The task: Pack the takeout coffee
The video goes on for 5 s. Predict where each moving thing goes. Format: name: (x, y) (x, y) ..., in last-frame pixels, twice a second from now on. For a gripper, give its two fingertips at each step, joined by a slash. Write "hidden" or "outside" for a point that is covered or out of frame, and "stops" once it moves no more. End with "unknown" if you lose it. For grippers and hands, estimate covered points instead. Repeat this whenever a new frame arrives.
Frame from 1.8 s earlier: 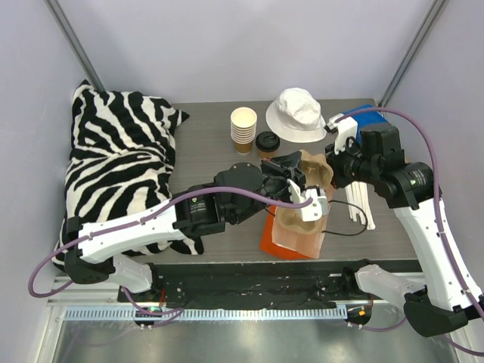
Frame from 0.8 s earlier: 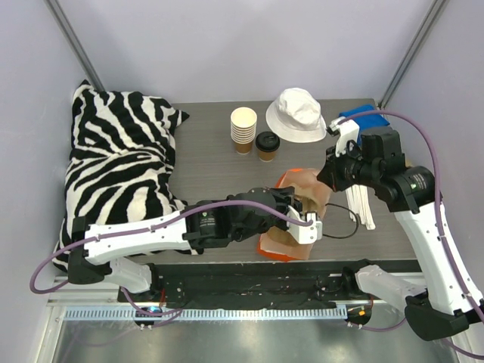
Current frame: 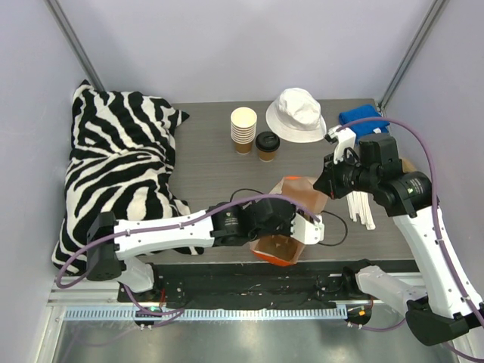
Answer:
orange paper bag: (289, 220) (284, 220) (286, 224) (293, 223) (299, 219) (306, 215) (308, 212) (309, 210) stops
brown pulp cup carrier: (283, 231) (282, 228) (284, 232) (288, 234) (293, 229) (301, 225) (303, 221) stops
robot's left gripper: (289, 208)/(289, 208) (286, 210)/(286, 211) (295, 191)/(296, 211) (298, 185)/(301, 213) (274, 137)/(292, 175) (229, 157)/(250, 176) (230, 170)/(247, 193) (234, 164)/(253, 183) (244, 140)/(265, 156) (254, 133)/(278, 145) (254, 132)/(279, 141)
robot's right gripper: (315, 185)/(316, 185) (314, 189)/(314, 189) (314, 191)/(314, 191) (317, 190)/(317, 190) (328, 188)/(328, 188) (337, 187)/(337, 187) (337, 180)/(337, 180) (329, 173)/(336, 169) (320, 161)/(343, 150) (321, 151)/(349, 141) (321, 148)/(350, 139)

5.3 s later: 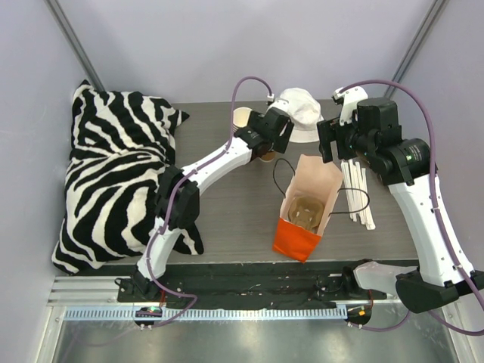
coffee cup with black lid: (267, 146) (267, 146) (267, 146) (267, 146) (267, 146) (267, 147) (264, 150) (247, 169) (235, 186) (231, 192) (231, 192)
robot's left gripper: (255, 135)/(279, 142) (257, 135)/(281, 141) (255, 137)/(279, 142) (255, 137)/(278, 142) (256, 136)/(279, 141) (258, 137)/(279, 140) (259, 138)/(277, 142) (248, 154)/(266, 160) (225, 176)/(240, 187) (221, 176)/(240, 192) (226, 151)/(246, 169)
robot's right gripper: (321, 148)/(350, 138) (321, 148)/(350, 139) (319, 148)/(348, 139) (318, 148)/(346, 139) (317, 148)/(345, 139) (317, 148)/(345, 139) (317, 148)/(345, 139) (316, 146)/(344, 137) (313, 146)/(340, 136) stops

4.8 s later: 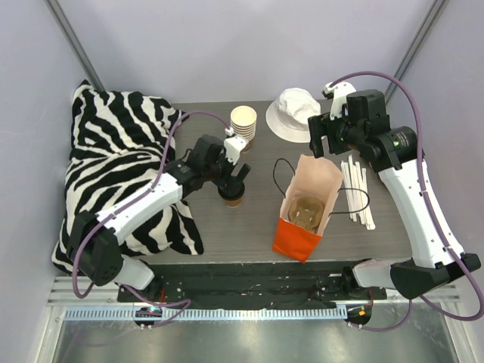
robot's left gripper: (221, 167)/(241, 184) (229, 162)/(247, 179) (215, 182)/(235, 197) (219, 179)/(239, 194) (221, 180)/(239, 193) stops

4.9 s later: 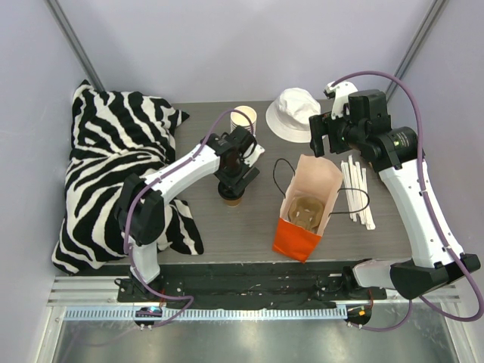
orange paper bag: (307, 208) (307, 208) (307, 208) (307, 208) (304, 208) (299, 203) (294, 208) (285, 213) (279, 216) (278, 217) (275, 214)
brown pulp cup carrier: (304, 219) (304, 219) (304, 219) (304, 219) (302, 218) (297, 212) hidden hidden hidden hidden hidden
coffee cup with black lid: (231, 192) (228, 186) (226, 167) (234, 135) (275, 135) (305, 170) hidden hidden hidden hidden hidden
robot's left gripper: (223, 181)/(238, 194) (220, 177)/(234, 190) (215, 154)/(232, 166) (217, 128)/(234, 139) (252, 123)/(265, 141) (288, 156)/(299, 179) (275, 179)/(283, 201) (279, 183)/(287, 205) (266, 200)/(270, 223) (269, 200)/(271, 223) (263, 192)/(267, 215)
robot's right gripper: (313, 145)/(340, 136) (311, 145)/(339, 136) (308, 159)/(330, 147) (315, 167)/(327, 158) (318, 160)/(318, 160) (317, 155)/(317, 155) (319, 167)/(319, 167) (315, 174)/(315, 174) (303, 185)/(321, 174) (291, 179)/(303, 160) (281, 180)/(283, 174)

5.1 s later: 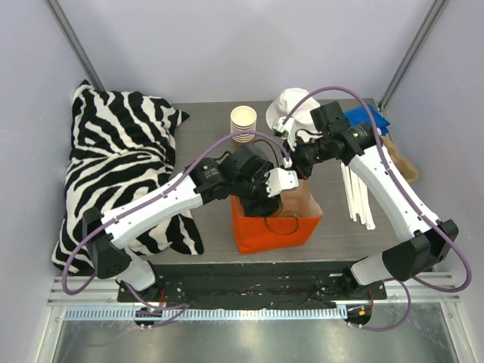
orange paper bag: (275, 213) (261, 208) (253, 207) (250, 207) (249, 206) (247, 206) (245, 206) (245, 208) (246, 208) (248, 208) (251, 208)
brown pulp cup carrier: hidden (263, 215) (258, 212) (255, 209) hidden hidden hidden hidden hidden (250, 197) (251, 197)
robot's left gripper: (262, 190)/(266, 213) (253, 183)/(260, 206) (241, 191)/(249, 212) (234, 196)/(241, 217) (236, 191)/(243, 212) (245, 190)/(252, 211) (243, 188)/(250, 209) (246, 190)/(251, 211) (251, 192)/(255, 213) (256, 193)/(259, 214) (258, 195)/(260, 216)
robot's right gripper: (280, 176)/(280, 176) (278, 171)/(278, 170) (279, 175)/(279, 175) (271, 180)/(271, 179) (267, 178)/(267, 178) (265, 177)/(265, 177) (262, 180)/(262, 179) (261, 179)/(261, 179) (262, 181)/(262, 181) (265, 182)/(265, 181) (267, 181)/(267, 180)

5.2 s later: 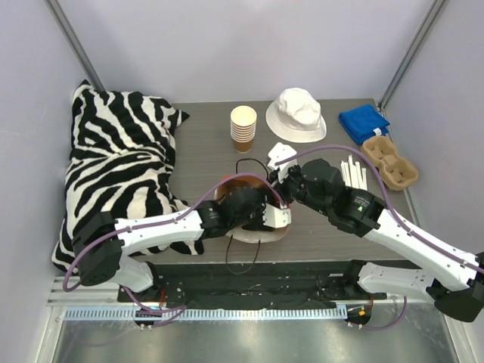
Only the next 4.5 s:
orange paper bag: (253, 209) (254, 207) (256, 203) (258, 189) (262, 179) (264, 176) (262, 179) (260, 181) (259, 183) (258, 186)
robot's left gripper: (260, 194)/(261, 215) (259, 191)/(261, 212) (261, 189)/(263, 209) (261, 183)/(261, 204) (265, 179)/(263, 199) (269, 176)/(267, 196) (266, 180)/(265, 201) (266, 181)/(265, 201) (267, 181)/(265, 202) (265, 182)/(263, 209)
robot's right gripper: (268, 180)/(268, 180) (268, 179)/(268, 179) (265, 178)/(265, 178) (264, 168)/(264, 167) (268, 158)/(268, 158) (272, 151)/(272, 150) (269, 160)/(269, 160) stops

